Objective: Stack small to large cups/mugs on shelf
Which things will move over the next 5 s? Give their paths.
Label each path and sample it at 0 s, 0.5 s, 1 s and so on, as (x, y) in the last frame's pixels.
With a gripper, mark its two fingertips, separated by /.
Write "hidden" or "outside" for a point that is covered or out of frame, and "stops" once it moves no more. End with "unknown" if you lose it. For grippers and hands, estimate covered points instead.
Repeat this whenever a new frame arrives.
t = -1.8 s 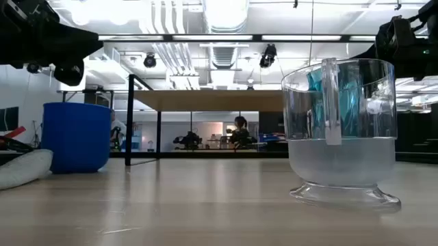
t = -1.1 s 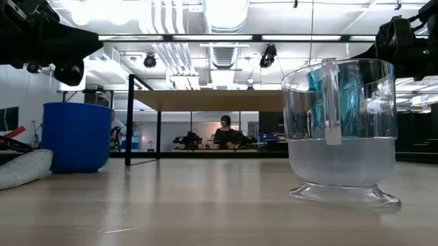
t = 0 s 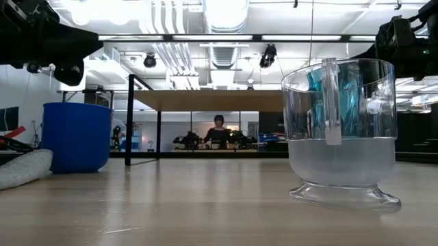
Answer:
robot's left gripper: (98, 48)/(95, 43) (98, 48)/(95, 43) (98, 48)/(95, 43) (99, 28)/(95, 22) outside outside outside (270, 10)/outside (286, 32)/(297, 16) (256, 68)/(267, 55) (281, 73)/(292, 59)
robot's right gripper: (333, 67)/(332, 70) (333, 67)/(332, 70) (333, 66)/(333, 71) (334, 46)/(333, 52) outside outside outside outside outside stops

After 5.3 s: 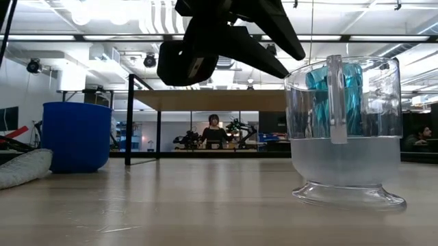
clear footed mug: (345, 133) (345, 133) (320, 128) (298, 114) (209, 30) (174, 53) (174, 66) (174, 69) stops
robot's left gripper: (280, 68)/(291, 54) (272, 86)/(283, 74) (265, 104)/(275, 94) (255, 114)/(255, 114) (199, 36)/(199, 36) (169, 49)/(169, 49) (171, 68)/(171, 68) (169, 71)/(174, 69) (182, 44)/(186, 40) (165, 12)/(169, 5) (127, 9)/(131, 1)
robot's right gripper: outside outside outside outside outside (299, 12)/(299, 16) (296, 22)/(296, 26) (295, 21)/(295, 25) (287, 11)/(287, 16) outside outside

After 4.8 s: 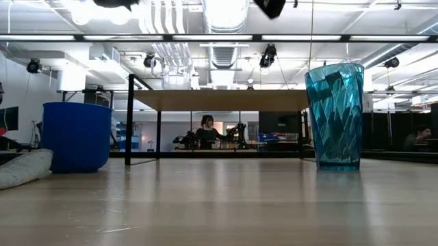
dark blue cup: (76, 137) (76, 137) (76, 137) (76, 137) (76, 137) (76, 137) (79, 137) (93, 127) (141, 59) (170, 12) (204, 12)
robot's left gripper: (134, 14)/(138, 7) (103, 20)/(106, 13) (68, 48)/(73, 43) (67, 67)/(74, 63) (42, 88)/(50, 87) (43, 104)/(51, 103) (47, 116)/(54, 114) (78, 110)/(78, 110) (131, 61)/(131, 61) (147, 10)/(147, 10) (193, 3)/(193, 3)

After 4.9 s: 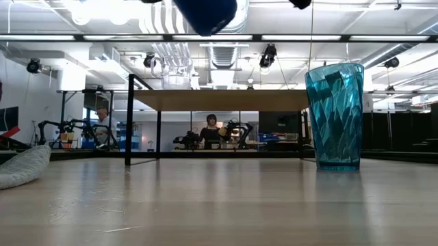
dark blue cup: (203, 5) (210, 37) (216, 57) (217, 65) (219, 69) stops
tall teal faceted tumbler: (335, 116) (335, 116) (335, 116) (335, 116) (335, 116) (335, 116) (335, 116) (335, 116) (335, 117) (334, 95) (324, 49)
robot's left gripper: outside (205, 37)/(205, 37) (202, 50)/(202, 50) (205, 59)/(205, 59) (203, 62)/(204, 61) (210, 60)/(212, 59) (222, 36)/(224, 34) (224, 2)/outside outside stops
robot's right gripper: outside outside outside outside outside outside outside (343, 27)/(342, 33) (339, 74)/(339, 76) (332, 84)/(332, 84) (333, 9)/(333, 9)

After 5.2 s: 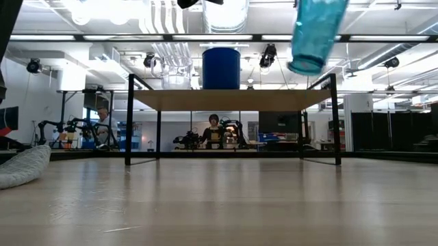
tall teal faceted tumbler: (318, 29) (298, 29) (296, 43) (292, 52) (289, 53) stops
robot's left gripper: (222, 1)/outside (222, 2)/outside (227, 10)/(229, 7) (227, 11)/(229, 8) (226, 13)/(228, 10) (225, 15)/(227, 12) (211, 19)/(213, 16) (201, 26)/(202, 26) (193, 52)/(193, 52) (201, 53)/(201, 53) (200, 63)/(200, 63)
robot's right gripper: outside (296, 8)/(296, 8) (293, 22)/(293, 22) (287, 34)/(287, 34) (286, 34)/(287, 37) (277, 31)/(280, 35) outside outside outside outside outside

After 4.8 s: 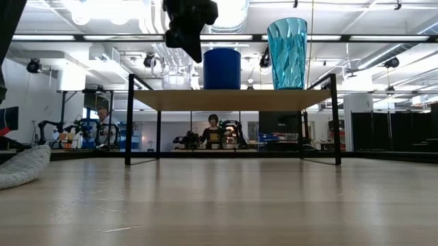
dark blue cup: (222, 70) (228, 70) (231, 70) stops
robot's left gripper: (199, 60)/(199, 60) (208, 62)/(208, 62) (205, 57)/(205, 57) outside outside outside outside (104, 9)/(104, 9) (106, 19)/(106, 19) (101, 15)/(101, 15) (105, 33)/(105, 33)

